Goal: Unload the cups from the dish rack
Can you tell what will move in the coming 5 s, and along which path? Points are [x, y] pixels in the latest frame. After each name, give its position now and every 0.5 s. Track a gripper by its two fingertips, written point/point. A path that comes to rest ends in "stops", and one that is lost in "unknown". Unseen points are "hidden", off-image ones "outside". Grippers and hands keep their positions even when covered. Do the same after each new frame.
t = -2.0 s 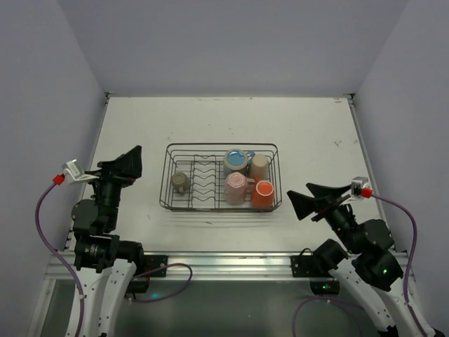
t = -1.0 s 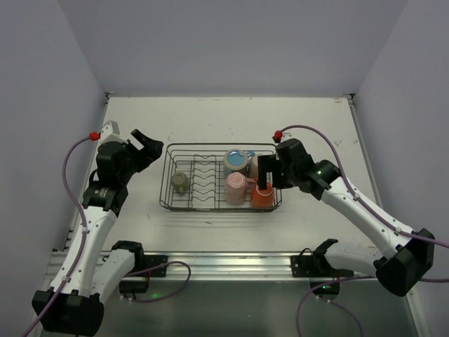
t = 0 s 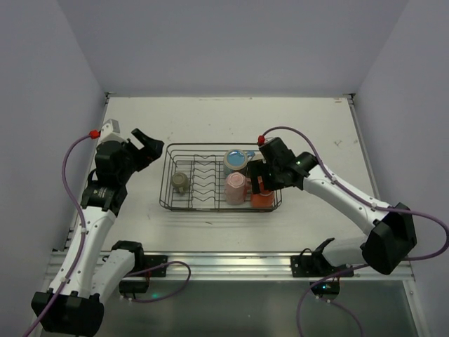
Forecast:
orange mug: [262, 194] [262, 194] [261, 194] [260, 194] [259, 194] [259, 194] [260, 194] [262, 194] [261, 188] [263, 181] [254, 165]
robot's left gripper: [144, 154]/[162, 142] [144, 153]/[162, 142] [144, 153]/[162, 142] [145, 153]/[163, 142] [145, 153]/[163, 143] [146, 153]/[164, 143] [147, 153]/[165, 143] [150, 153]/[167, 144] [153, 154]/[170, 145] [172, 148]/[186, 145] [204, 157]/[207, 163]
robot's right gripper: [253, 190]/[276, 185] [252, 195]/[273, 190] [251, 197]/[272, 191] [249, 192]/[269, 186] [249, 194]/[269, 188] [250, 195]/[269, 190] [250, 195]/[269, 189] [253, 192]/[273, 186] [253, 184]/[272, 179] [256, 177]/[277, 172] [248, 154]/[269, 149]

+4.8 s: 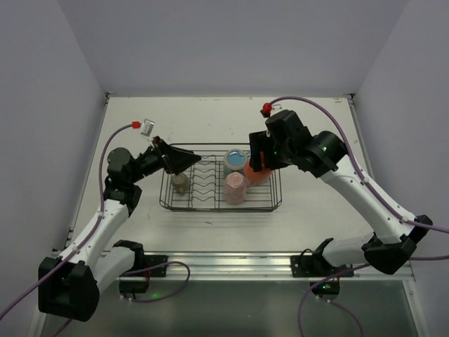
orange mug: [258, 169] [244, 155] [238, 150] [233, 149] [226, 150] [222, 151] [220, 151] [218, 152] [196, 138] [147, 136] hidden
robot's left gripper: [193, 152]/[200, 156] [212, 160]/[212, 170] [213, 158]/[211, 166] [215, 156]/[212, 162] [217, 155]/[213, 156] [218, 155]/[216, 153] [216, 155]/[214, 153] [215, 154]/[214, 154] [196, 144]/[196, 144] [149, 142]/[150, 142] [135, 163]/[136, 162]
robot's right gripper: [252, 163]/[273, 158] [239, 148]/[259, 143] [235, 147]/[254, 142] [233, 147]/[250, 141] [224, 148]/[240, 142] [224, 149]/[237, 145] [226, 149]/[233, 145] [224, 152]/[229, 149] [231, 145]/[247, 138] [234, 163]/[258, 157] [250, 161]/[273, 157]

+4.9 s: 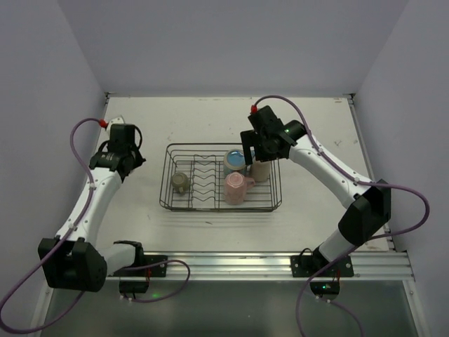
beige cup: [260, 168] [260, 168] [260, 168] [260, 168] [260, 168] [260, 168] [260, 167] [260, 148] [249, 135] [231, 139] [222, 140]
robot's left gripper: [134, 161]/[135, 160] [137, 169]/[138, 169] [138, 165]/[139, 165] [136, 168]/[140, 166] [133, 163]/[142, 159] [130, 135]/[140, 131] [147, 127]/[160, 123] [187, 135]/[197, 135] [201, 138]/[204, 143] [203, 140]/[202, 147] [203, 140]/[200, 149]
robot's right gripper: [249, 161]/[272, 156] [252, 160]/[275, 156] [252, 162]/[276, 158] [254, 166]/[278, 161] [255, 164]/[277, 160] [252, 165]/[271, 161] [255, 163]/[270, 160] [263, 138]/[280, 135] [253, 135]/[268, 131] [239, 140]/[248, 134] [233, 141]/[239, 135]

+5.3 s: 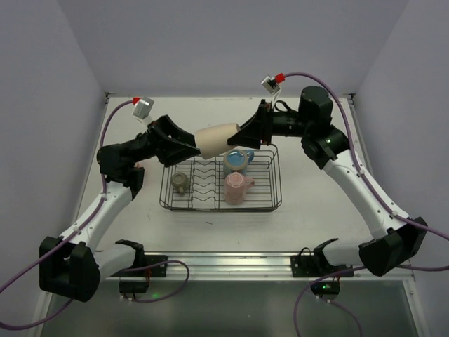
beige cup: [217, 140] [213, 138] [199, 124] [155, 108] [151, 131] [154, 147] [152, 159] [151, 164] stops
robot's left gripper: [204, 140]/[200, 149] [205, 139]/[204, 140] [192, 120]/[192, 120] [159, 103]/[160, 103] [159, 127]/[160, 126] [160, 149]/[161, 149] [163, 157]/[163, 157] [161, 163]/[161, 163] [158, 165]/[162, 165] [155, 164]/[164, 163] [151, 154]/[164, 153]
robot's right gripper: [229, 140]/[232, 134] [225, 143]/[226, 136] [227, 132]/[238, 124] [244, 143]/[265, 139] [245, 151]/[268, 147] [244, 155]/[268, 150] [243, 163]/[267, 157] [240, 175]/[263, 166] [236, 182]/[257, 172] [234, 172]/[257, 162] [229, 167]/[252, 158]

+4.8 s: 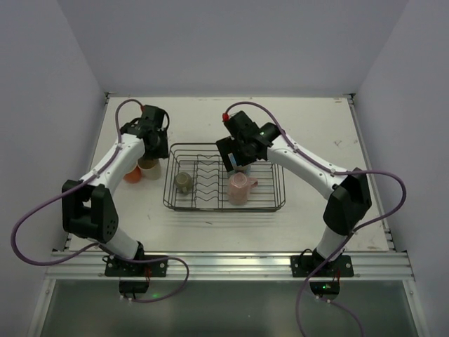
blue patterned mug: [239, 163] [239, 163] [239, 163] [238, 163] [238, 164] [237, 164] [239, 163] [241, 160] [244, 149] [241, 150] [232, 146]
robot's left gripper: [153, 158]/[164, 157] [148, 143]/[163, 141] [147, 139]/[163, 137] [148, 139]/[164, 137] [148, 140]/[164, 138] [148, 140]/[164, 138] [152, 139]/[167, 138] [162, 141]/[178, 140] [190, 145]/[201, 149] [203, 152]/[205, 156] [203, 148]/[201, 154]
robot's right gripper: [230, 167]/[253, 158] [229, 165]/[252, 156] [228, 167]/[250, 158] [225, 163]/[248, 157] [225, 162]/[249, 159] [226, 165]/[248, 161] [229, 165]/[251, 161] [230, 159]/[253, 156] [235, 146]/[259, 143] [235, 148]/[255, 145] [229, 145]/[244, 140]

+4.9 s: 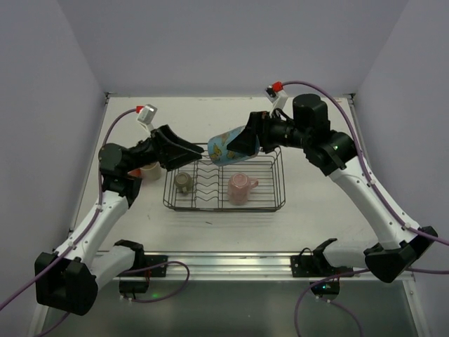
blue patterned mug: [233, 146] [227, 143] [216, 142] [206, 144] [203, 146] [188, 145] [149, 166] [122, 192] [127, 200] [132, 199] [128, 201]
robot's left gripper: [203, 149]/[201, 154] [201, 146]/[198, 150] [201, 148]/[196, 150] [200, 149]/[195, 148] [199, 150]/[199, 150] [196, 148]/[196, 148] [149, 163]/[151, 163] [128, 188]/[130, 187] [138, 192]/[139, 192] [140, 192]/[142, 192] [137, 196]/[138, 195]
robot's right gripper: [229, 145]/[245, 141] [228, 144]/[240, 139] [219, 143]/[226, 137] [210, 147]/[213, 137] [210, 152]/[211, 141] [212, 150]/[222, 140] [234, 142]/[255, 134] [238, 148]/[260, 139] [239, 152]/[261, 144] stops

